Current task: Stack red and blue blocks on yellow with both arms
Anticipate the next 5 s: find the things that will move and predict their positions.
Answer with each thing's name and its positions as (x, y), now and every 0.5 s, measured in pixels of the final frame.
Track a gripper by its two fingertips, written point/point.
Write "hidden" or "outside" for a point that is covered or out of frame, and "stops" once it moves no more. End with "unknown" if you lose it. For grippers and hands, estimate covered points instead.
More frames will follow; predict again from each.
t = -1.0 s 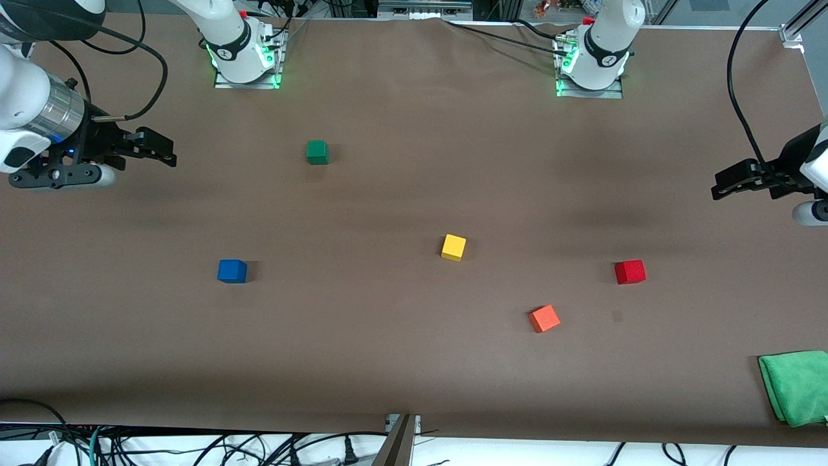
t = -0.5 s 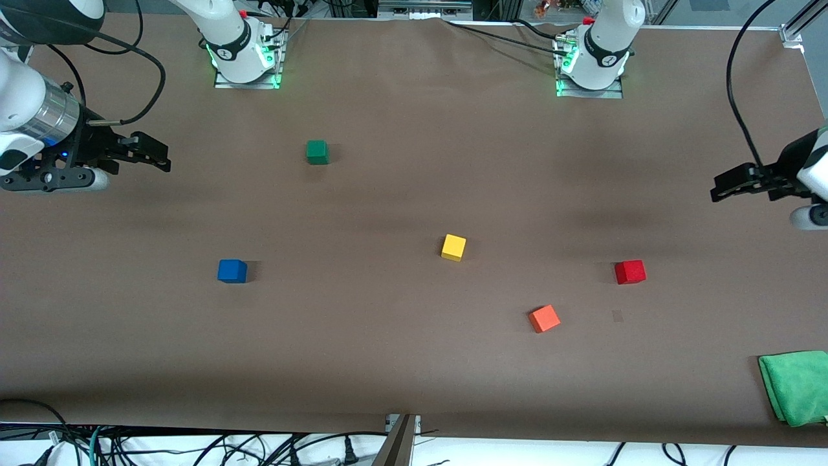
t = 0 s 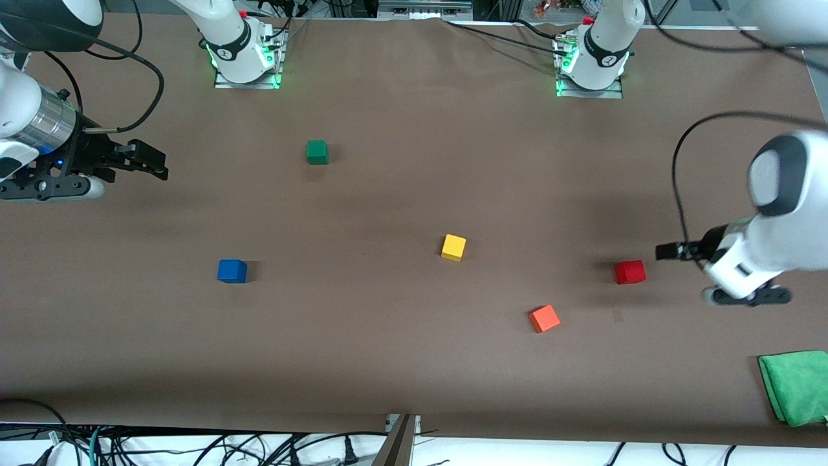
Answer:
red block: (630, 272) (630, 272) (630, 272) (630, 272) (565, 259) (499, 245) (458, 237) (456, 239) hidden hidden hidden
blue block: (232, 271) (232, 271) (232, 271) (232, 271) (228, 270) (225, 269) (229, 266) (244, 262) (258, 259) (271, 255) (346, 242)
robot's left gripper: (658, 255)/(701, 254) (622, 280)/(658, 279) (616, 275)/(650, 273) (624, 273)/(647, 272) (603, 275)/(624, 275) (499, 247)/(521, 250) (450, 230)/(471, 236) (446, 235)/(465, 241) (444, 235)/(465, 242) (448, 245)/(486, 255) (545, 269)/(592, 270)
robot's right gripper: (115, 178)/(164, 176) (131, 200)/(177, 198) (175, 255)/(214, 253) (213, 285)/(246, 284) (225, 277)/(247, 276) (221, 276)/(240, 275) (210, 274)/(232, 272) (234, 269)/(256, 269) (241, 267)/(263, 269) (255, 263)/(277, 266) (326, 241)/(346, 250)

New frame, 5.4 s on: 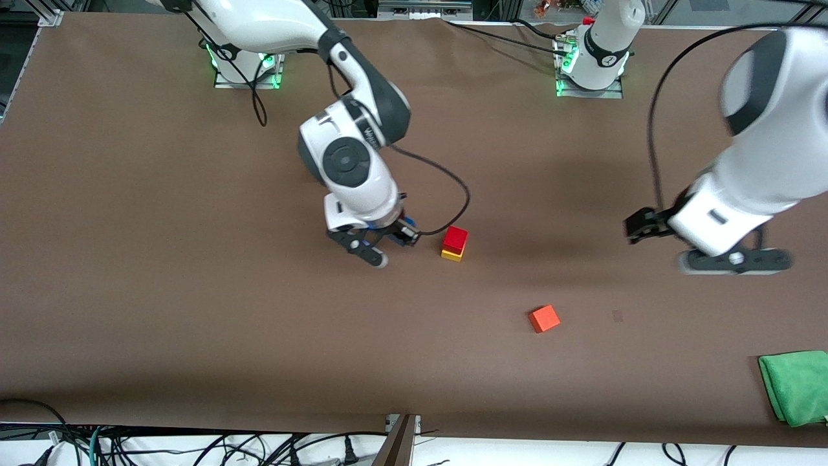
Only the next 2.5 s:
blue block: (405, 232) (432, 231) (447, 233) (452, 235) stops
robot's left gripper: (630, 240)/(683, 240) (720, 214)/(773, 209) (729, 211)/(780, 204) stops
robot's right gripper: (386, 230)/(404, 242) (421, 229)/(438, 241) (439, 230)/(456, 240) (443, 235)/(461, 244) (442, 233)/(467, 247) (430, 233)/(462, 251)

